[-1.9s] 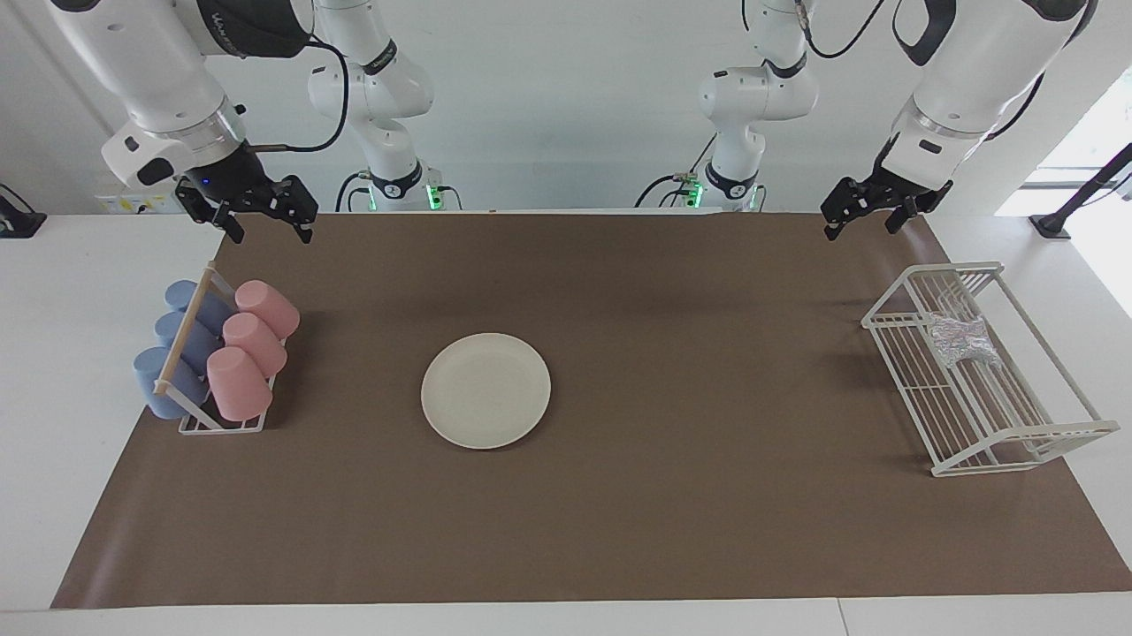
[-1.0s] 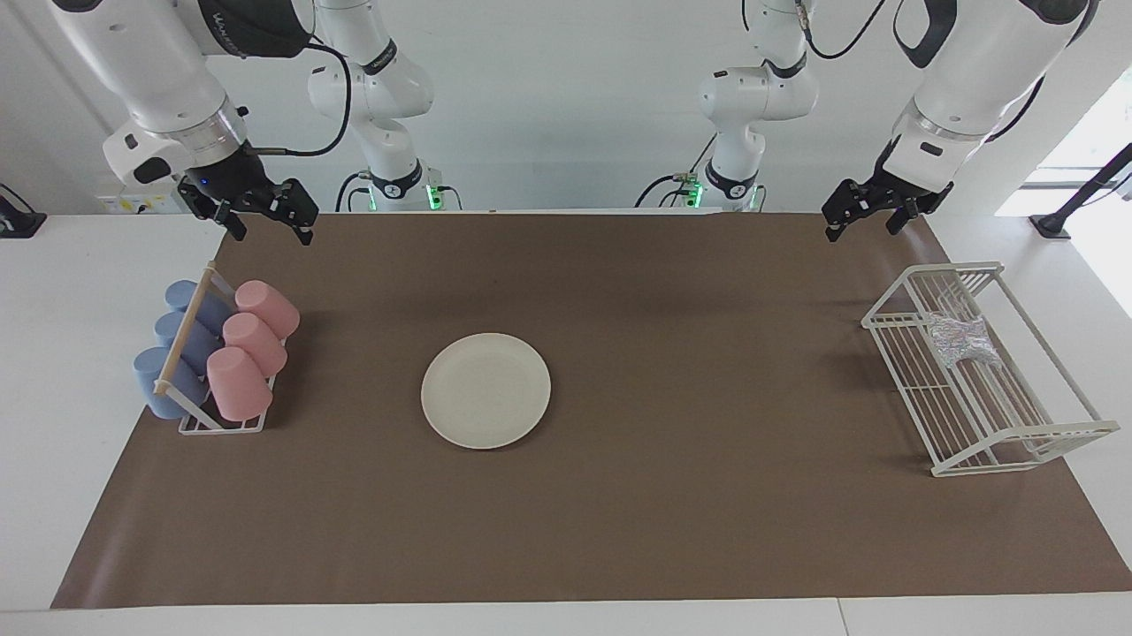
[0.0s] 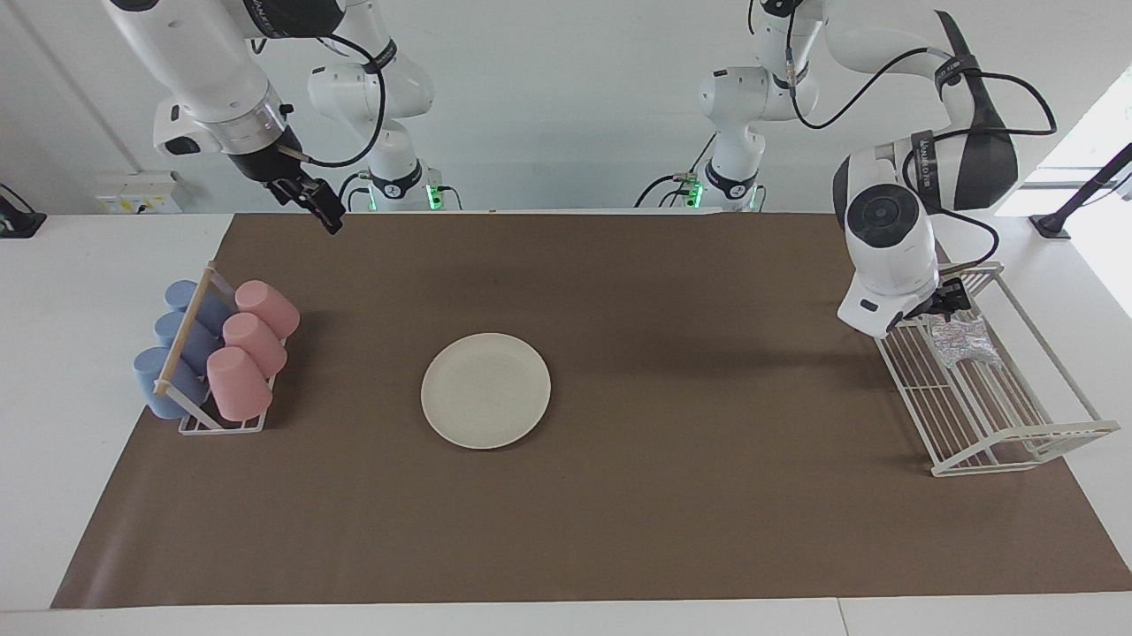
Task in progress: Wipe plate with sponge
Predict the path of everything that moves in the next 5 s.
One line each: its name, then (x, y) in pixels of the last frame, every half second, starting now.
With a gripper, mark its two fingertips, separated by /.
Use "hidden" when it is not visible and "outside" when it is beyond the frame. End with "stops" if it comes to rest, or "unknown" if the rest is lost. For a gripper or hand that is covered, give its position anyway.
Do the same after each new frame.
silver mesh sponge: (960, 339) (960, 339) (964, 339) (966, 337) (935, 310) (841, 281) (759, 271) (687, 237) (640, 219) (601, 208) (592, 205)
robot's left gripper: (883, 329)/(946, 315) (905, 342)/(965, 331) (921, 335)/(960, 327) (941, 330)/(944, 329) (929, 300)/(932, 299) (838, 267)/(841, 266) (771, 256)/(772, 256) (703, 219)/(703, 220) (661, 194)/(661, 195) (620, 189)/(620, 191) (610, 182)/(610, 184)
robot's right gripper: (288, 202)/(334, 229) (332, 187)/(368, 223) (370, 176)/(396, 217) (413, 166)/(430, 211) (418, 165)/(432, 210) (428, 161)/(446, 206) (426, 161)/(445, 204) (443, 155)/(457, 200) (446, 151)/(459, 196) (502, 153)/(507, 195) (563, 154)/(565, 194)

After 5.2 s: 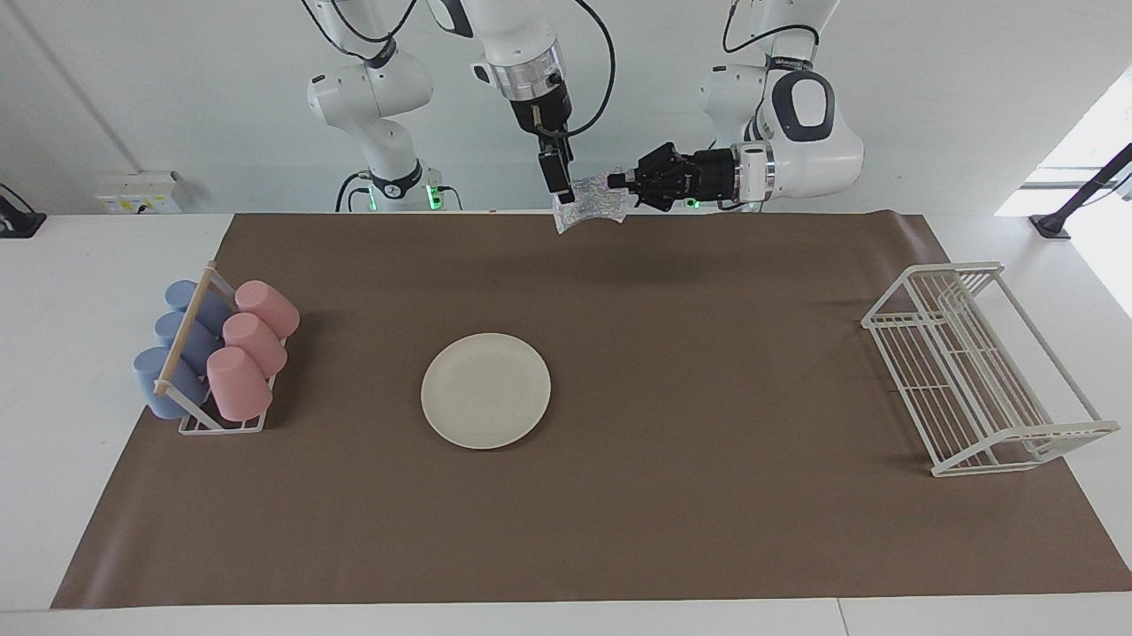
silver mesh sponge: (591, 205) (592, 203) (593, 202) (594, 201) (594, 200) (593, 193) (542, 274) (514, 334) (497, 350) (469, 360) (507, 360)
robot's left gripper: (611, 182)/(611, 184) (612, 183)/(612, 185) (614, 183)/(614, 185) (613, 180)/(613, 182) (612, 176)/(612, 184) (629, 173)/(635, 205) (676, 210)/(697, 234) (711, 238)/(746, 253) (722, 242)/(761, 256) stops
robot's right gripper: (568, 163)/(569, 202) (571, 173)/(571, 209) (576, 178)/(577, 208) (581, 195)/(581, 199) (581, 196)/(581, 199) (577, 197)/(578, 200) (524, 279)/(525, 282) (498, 338)/(499, 340) (479, 359)/(481, 362) (455, 372)/(456, 374) (501, 367)/(502, 370)

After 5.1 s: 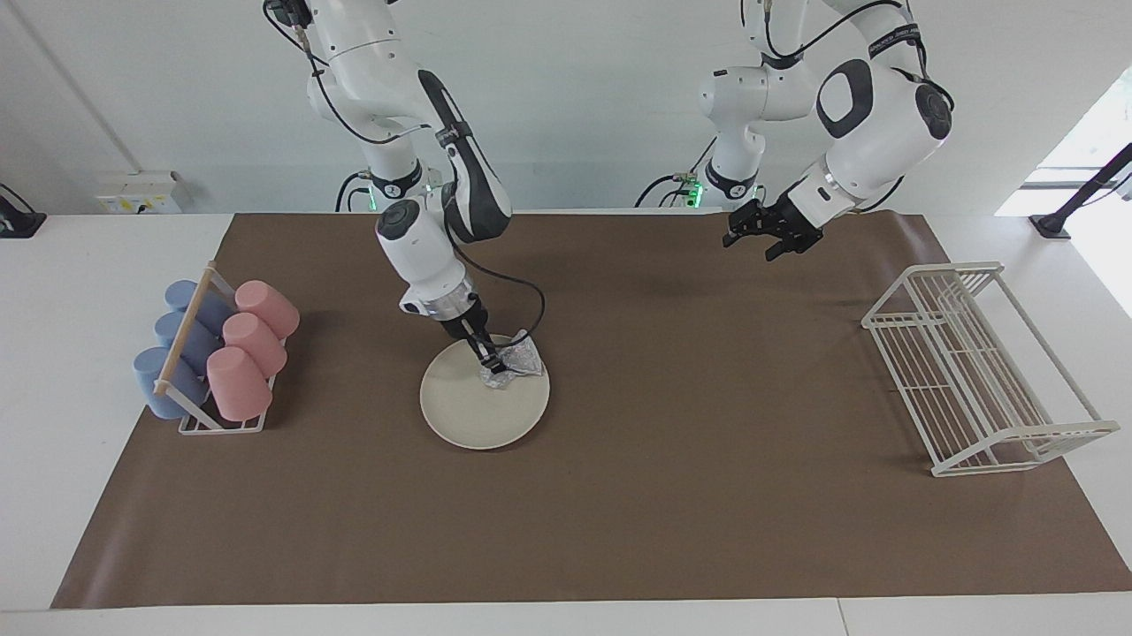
silver mesh sponge: (511, 360) (481, 372) (464, 381) (485, 373) (516, 356) (507, 308) (501, 217) (534, 167) (547, 166) stops
robot's left gripper: (726, 244)/(766, 257) (727, 245)/(766, 258) (727, 245)/(766, 258) (727, 245)/(766, 258) (729, 246)/(769, 258) (721, 245)/(758, 256) (710, 232)/(724, 244) (685, 213)/(685, 222) (630, 199)/(632, 203) (585, 181)/(594, 184) (571, 177)/(579, 179)
robot's right gripper: (498, 369)/(499, 372) (467, 383)/(468, 386) (448, 392)/(449, 394) (478, 383)/(479, 385) (505, 370)/(506, 373) (484, 325)/(486, 328) (477, 209)/(479, 213) (525, 167)/(526, 170) (528, 170)/(530, 173) (539, 175)/(541, 178) (539, 176)/(541, 179)

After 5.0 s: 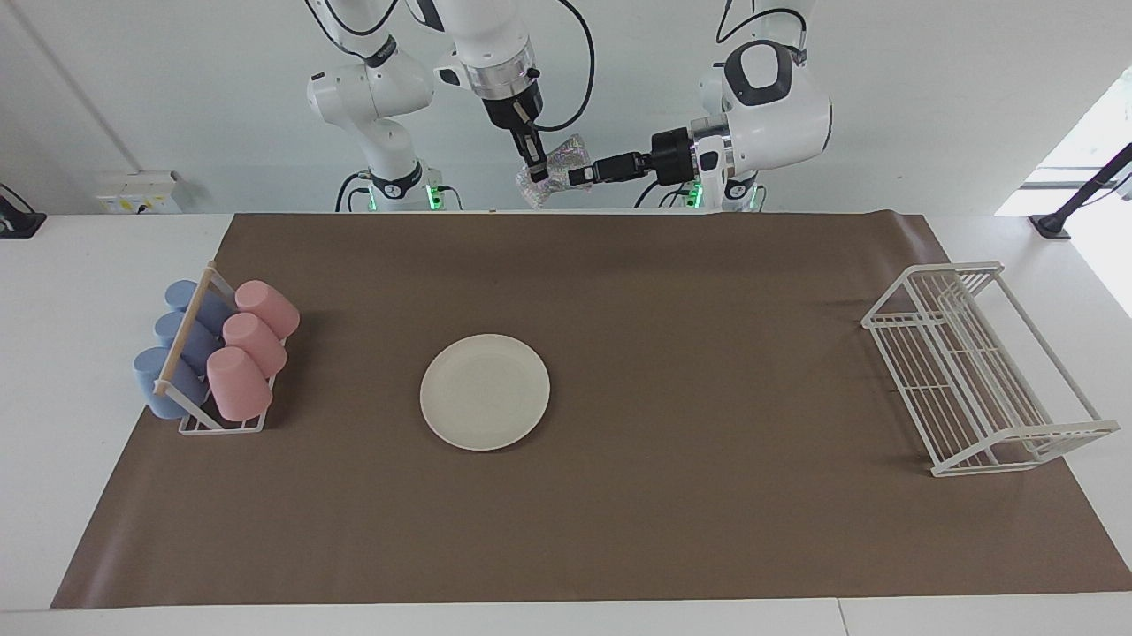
silver mesh sponge: (554, 171) (554, 173) (562, 183) (604, 217) (692, 266) (785, 298) (885, 311) (954, 326) (979, 350) stops
robot's left gripper: (571, 177)/(579, 179) (569, 174)/(570, 174) (575, 178)/(575, 178) (622, 216)/(623, 216) (708, 267)/(709, 266) (782, 290)/(784, 289) (878, 297)/(881, 296) (960, 295)/(963, 293) (965, 339)/(968, 337) (966, 351)/(969, 349) (964, 355)/(972, 351)
robot's right gripper: (539, 176)/(541, 179) (539, 176)/(540, 180) (528, 165)/(541, 191) (460, 176)/(497, 203) (364, 204)/(413, 219) (298, 233)/(359, 234) (291, 250)/(354, 249) (281, 248)/(344, 248) (258, 242)/(323, 239) stops

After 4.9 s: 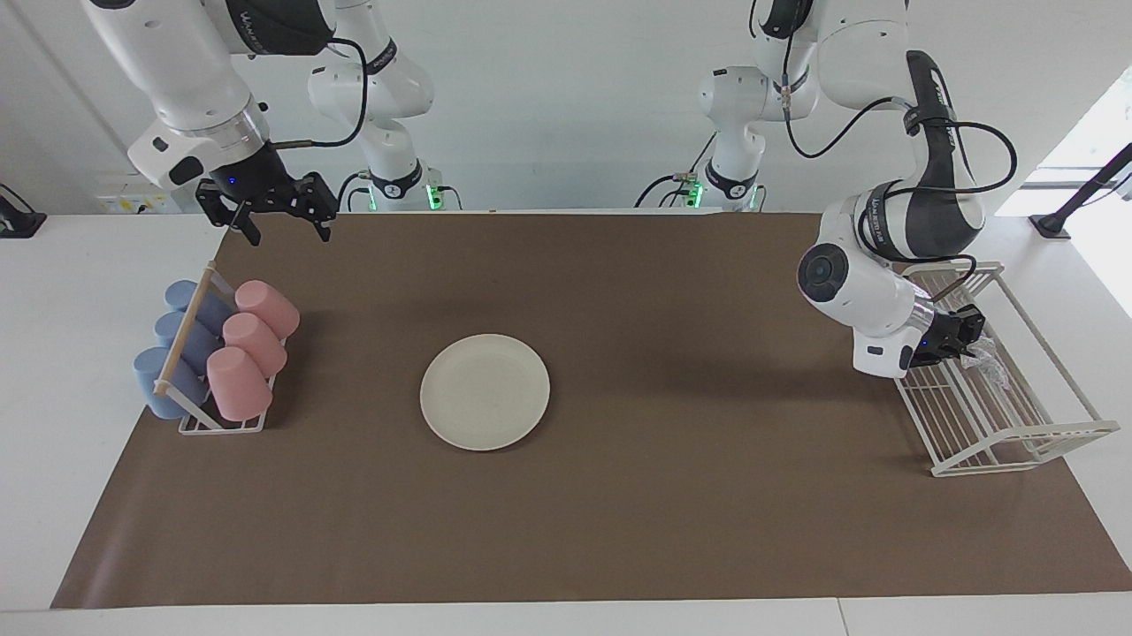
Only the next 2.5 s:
robot's left gripper: (967, 354)/(971, 352) (939, 367)/(986, 339) (916, 369)/(968, 335) (887, 342)/(936, 309) (849, 262)/(900, 245) (824, 232)/(878, 229)

